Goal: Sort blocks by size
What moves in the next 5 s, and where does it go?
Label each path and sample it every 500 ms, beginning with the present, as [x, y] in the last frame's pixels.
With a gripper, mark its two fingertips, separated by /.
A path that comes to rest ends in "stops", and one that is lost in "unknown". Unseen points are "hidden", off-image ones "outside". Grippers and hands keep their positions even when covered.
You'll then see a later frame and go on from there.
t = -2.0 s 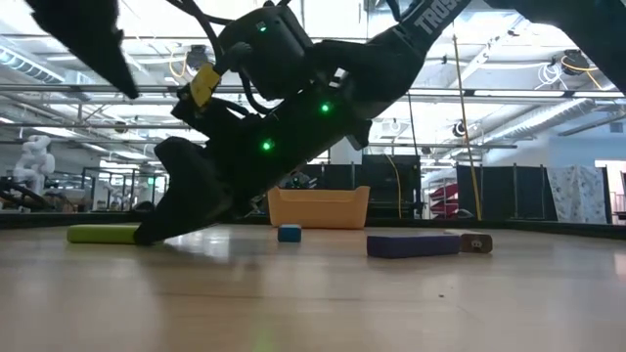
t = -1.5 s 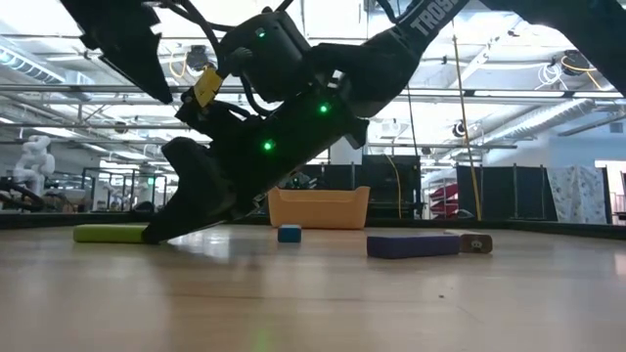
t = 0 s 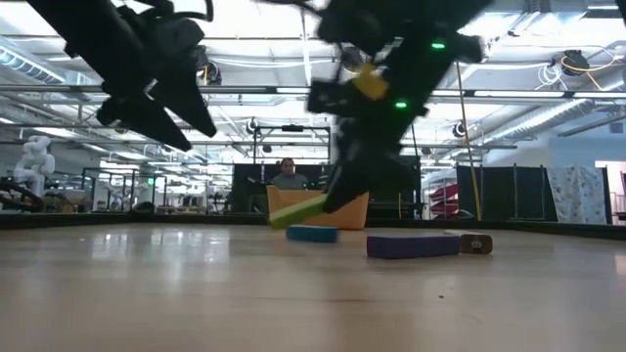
lime green block: [302, 210] [306, 178] [310, 146] [312, 122] [311, 116] [300, 113] [281, 110] hidden hidden hidden hidden
robot's left gripper: [190, 148]/[213, 134] [233, 159]/[258, 135] [279, 156]/[302, 122] [302, 144]/[322, 103] [313, 123]/[322, 96] [316, 115]/[319, 106] [274, 110]/[277, 102] [155, 90]/[154, 80] outside outside outside
robot's right gripper: [325, 206]/[324, 200] [338, 155]/[338, 151] [339, 150]/[339, 145] [338, 133]/[339, 127] [337, 128]/[338, 123] [337, 129]/[339, 123] [334, 139]/[340, 131] [339, 164]/[346, 157] [337, 167]/[345, 162] stops

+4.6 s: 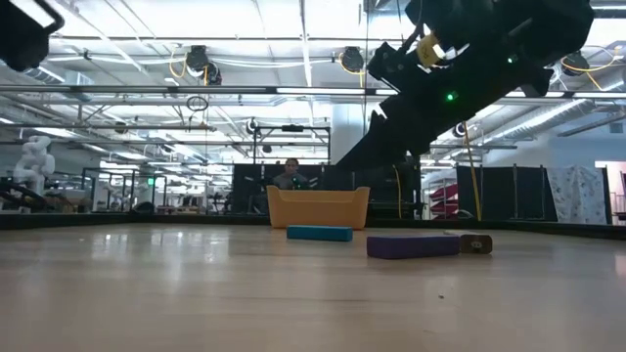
teal blue block: [319, 233] [319, 233] [315, 233] [311, 234] [311, 234] [311, 234] [306, 234] [301, 234] stops
robot's left gripper: outside outside outside outside outside outside [133, 93]/[130, 77] [203, 78]/[212, 78] [227, 108]/[240, 112] [240, 149]/[253, 156] [248, 151]/[262, 156]
robot's right gripper: [337, 168]/[346, 164] [335, 168]/[347, 168] [330, 222]/[343, 218] [322, 219]/[334, 217] [318, 215]/[329, 215] [320, 218]/[331, 217] [321, 244]/[331, 240] [319, 245]/[325, 242] [322, 247]/[326, 245] [327, 252]/[329, 249] [334, 260]/[336, 256]

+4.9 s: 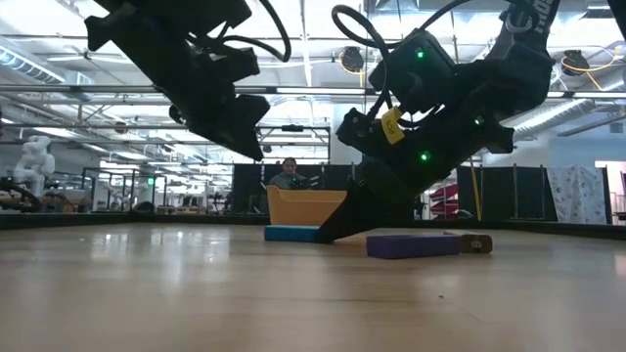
teal blue block: [297, 234] [307, 234] [332, 232] [353, 202] [347, 168] [345, 165] [343, 158] [341, 151] [342, 152] [329, 159] [254, 90]
robot's left gripper: [246, 151]/[261, 157] [251, 152]/[263, 158] [268, 154]/[275, 161] [286, 152]/[291, 158] [304, 176]/[310, 185] [315, 166]/[322, 175] [333, 155]/[335, 164] [334, 157]/[335, 162] [332, 156]/[334, 162] [315, 163]/[316, 168] [246, 104]/[243, 96]
robot's right gripper: [331, 257]/[333, 254] [344, 260]/[345, 255] [361, 244]/[360, 239] [377, 208]/[375, 204] [371, 174]/[369, 171] [369, 172]/[367, 169] [366, 163]/[363, 161] [363, 157]/[359, 155] [365, 162]/[363, 157] [398, 191]/[394, 182] [406, 198]/[399, 189]

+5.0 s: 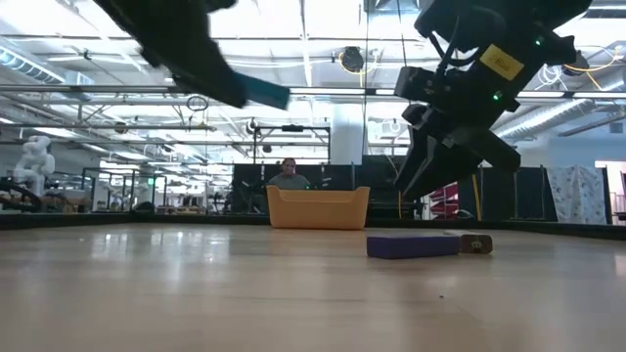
teal blue block: [254, 90] [70, 92] hidden hidden hidden hidden hidden hidden hidden hidden hidden
brown block: [468, 242] [468, 242] [468, 242] [468, 242] [468, 242] [467, 241] [461, 238] [454, 236] [445, 233] [428, 228] [400, 217]
robot's left gripper: [246, 104]/[243, 96] [67, 90]/[44, 68] outside outside outside outside outside outside outside [133, 67]/[120, 41] [189, 72]/[184, 63]
robot's right gripper: [406, 198]/[399, 189] [406, 198]/[398, 188] [405, 198]/[398, 188] [403, 197]/[398, 188] [403, 197]/[398, 188] [411, 202]/[400, 193] [463, 202]/[436, 196] [489, 237]/[455, 230] [470, 240]/[436, 234] [460, 242]/[446, 239] [419, 230]/[413, 226]

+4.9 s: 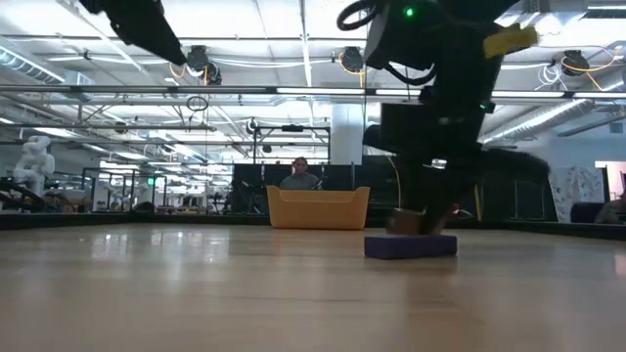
brown block: [414, 225] [347, 185] [319, 166] [313, 156] [304, 144] [298, 134] [301, 136] [306, 144] [304, 144] [303, 145] [283, 135]
robot's left gripper: [184, 62]/[178, 48] [228, 107]/[226, 110] [267, 119]/[270, 125] [270, 119]/[272, 125] [277, 114]/[278, 120] [287, 139]/[286, 147] [290, 134]/[290, 141] [293, 131]/[292, 138] [298, 127]/[298, 130] [295, 123]/[296, 127] [292, 120]/[294, 123]
robot's right gripper: [426, 233]/[417, 229] [346, 197]/[343, 194] [321, 173]/[320, 171] [308, 160]/[308, 158] [300, 152]/[300, 149] [293, 139]/[293, 137] [299, 145]/[298, 143] [303, 151]/[302, 149] [305, 155]/[305, 152] [313, 159]/[315, 152] [362, 199]/[363, 191]

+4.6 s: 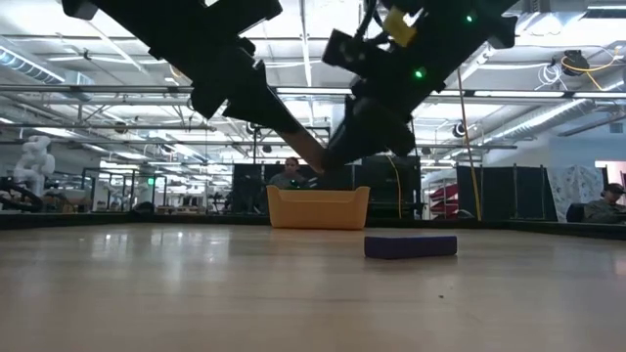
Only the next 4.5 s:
brown block: [302, 145] [278, 133] [254, 121] [203, 106] hidden hidden hidden hidden hidden hidden
robot's left gripper: [294, 123]/[296, 126] [290, 120]/[292, 123] [257, 104]/[259, 105] [196, 85]/[194, 82] [58, 15]/outside outside outside outside [33, 85]/[8, 76] [168, 53]/[162, 51]
robot's right gripper: [322, 165]/[324, 158] [370, 208]/[371, 199] [385, 224]/[386, 215] [382, 223]/[383, 214] [373, 218]/[375, 210] [377, 224]/[378, 217] [378, 227]/[378, 220] [381, 232]/[379, 224] [372, 210]/[365, 206] [423, 216]/[406, 214]

